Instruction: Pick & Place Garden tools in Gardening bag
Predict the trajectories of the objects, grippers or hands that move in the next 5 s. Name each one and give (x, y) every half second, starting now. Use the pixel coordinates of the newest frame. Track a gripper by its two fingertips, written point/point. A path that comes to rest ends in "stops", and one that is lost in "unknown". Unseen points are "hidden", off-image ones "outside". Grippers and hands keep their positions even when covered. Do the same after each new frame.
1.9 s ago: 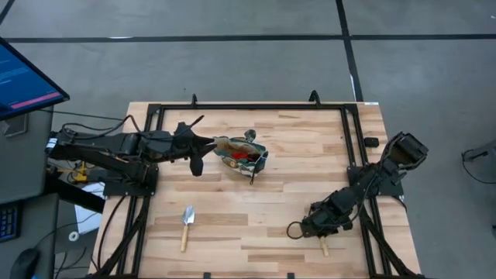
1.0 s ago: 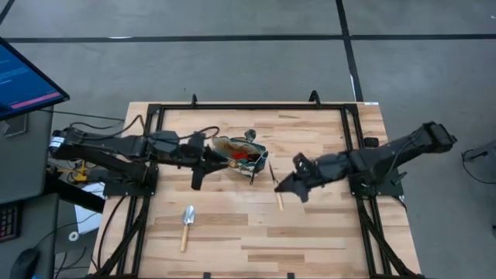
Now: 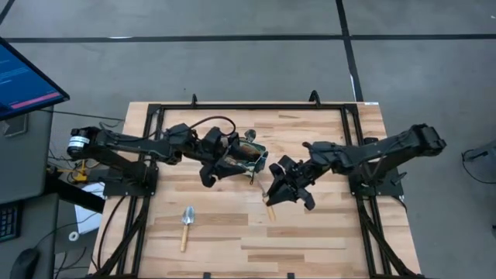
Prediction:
narrow trowel with wooden handle: (265, 198) (264, 193) (263, 188) (263, 185) (263, 184) (263, 184) (263, 183) (259, 172) (254, 162) (245, 161) (243, 160)
left gripper: (247, 170)/(251, 159) (246, 172)/(251, 160) (244, 173)/(252, 161) (246, 173)/(254, 160) (252, 173)/(257, 159) (257, 173)/(260, 161) (260, 173)/(261, 170) (256, 165)/(257, 163) (252, 158)/(252, 156) (245, 161)/(245, 159) (244, 163)/(244, 161)
right gripper: (266, 205)/(267, 200) (265, 200)/(266, 195) (264, 195)/(265, 191) (264, 193)/(264, 189) (264, 192)/(265, 188) (265, 192)/(265, 187) (267, 196)/(267, 187) (274, 206)/(273, 197) (281, 216)/(279, 207) (291, 215)/(290, 206) (295, 213)/(295, 204)

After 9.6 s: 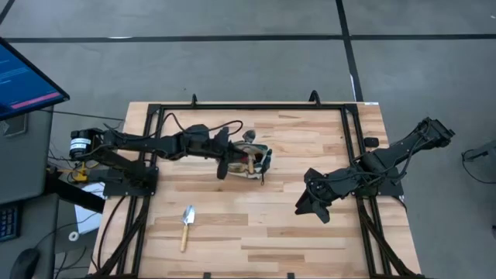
narrow trowel with wooden handle: (250, 163) (248, 166) (246, 169) (245, 172) (244, 172) hidden hidden hidden hidden hidden hidden
green floral gardening bag: (246, 160) (245, 163) (245, 166) stops
left gripper: (247, 161)/(248, 154) (247, 167)/(249, 154) (246, 172)/(249, 154) (246, 177)/(250, 154) (245, 176)/(250, 153) (236, 172)/(239, 156) (217, 177)/(215, 165) (198, 204)/(199, 194) (182, 232)/(194, 223) (179, 236)/(194, 229) (183, 234)/(190, 231)

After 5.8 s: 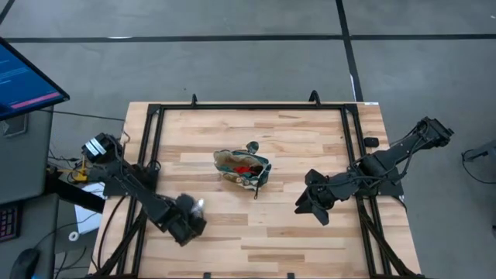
wide trowel with wooden handle: (193, 219) (201, 170) (205, 166) (204, 167) (213, 176) (206, 146) (206, 144) (210, 144) (215, 148) (217, 154) (220, 160)
left gripper: (190, 223)/(195, 222) (205, 170)/(201, 168) (208, 164)/(205, 161) (208, 164)/(205, 162) (216, 176)/(215, 173) (208, 148)/(207, 145) (208, 145)/(206, 142) (212, 144)/(210, 141) (216, 147)/(215, 144) (219, 153)/(218, 149) (221, 159)/(220, 155)
right gripper: (295, 212)/(295, 204) (295, 211)/(295, 203) (294, 211)/(295, 203) (292, 208)/(294, 201) (292, 207)/(293, 199) (291, 205)/(292, 197) (289, 202)/(291, 195) (287, 198)/(290, 191) (286, 195)/(289, 189) stops

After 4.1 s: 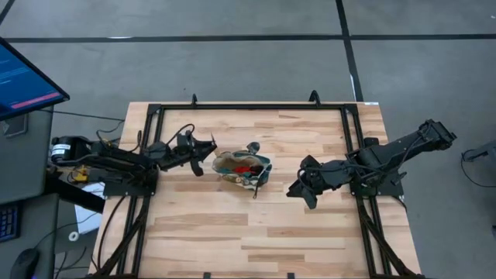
wide trowel with wooden handle: (215, 149) (218, 155) (220, 161) (221, 166) (221, 167) (220, 168) (218, 173) (219, 172) (220, 170) (220, 165) (220, 163)
left gripper: (217, 147)/(215, 144) (219, 154)/(218, 150) (222, 160)/(221, 157) (223, 166)/(222, 161) (222, 169)/(222, 163) (220, 172)/(222, 164) (219, 177)/(222, 168) (218, 179)/(221, 168) (219, 177)/(221, 166) (219, 174)/(220, 162) (219, 172)/(220, 161)

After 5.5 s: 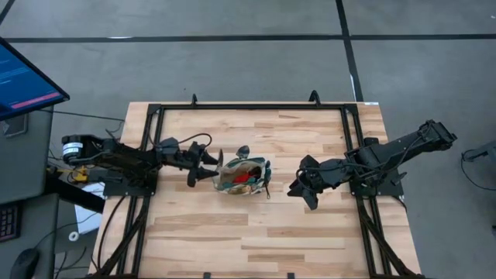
wide trowel with wooden handle: (220, 163) (220, 155) (218, 152) (206, 170) (204, 174) (204, 174) (204, 173) (204, 171) (204, 161) (207, 151) (205, 162)
left gripper: (219, 173)/(220, 162) (218, 165)/(219, 154) (218, 158)/(218, 148) (217, 157)/(218, 148) (213, 149)/(208, 141) (204, 164)/(197, 156) (204, 172)/(198, 167) (204, 173)/(200, 170) (204, 164)/(201, 160) (208, 156)/(207, 152) (207, 167)/(206, 163)
right gripper: (288, 195)/(290, 188) (285, 191)/(289, 182) (284, 188)/(288, 178) (284, 186)/(288, 176) (283, 175)/(289, 166) (285, 170)/(291, 160) (285, 170)/(291, 161) (286, 170)/(291, 161) stops

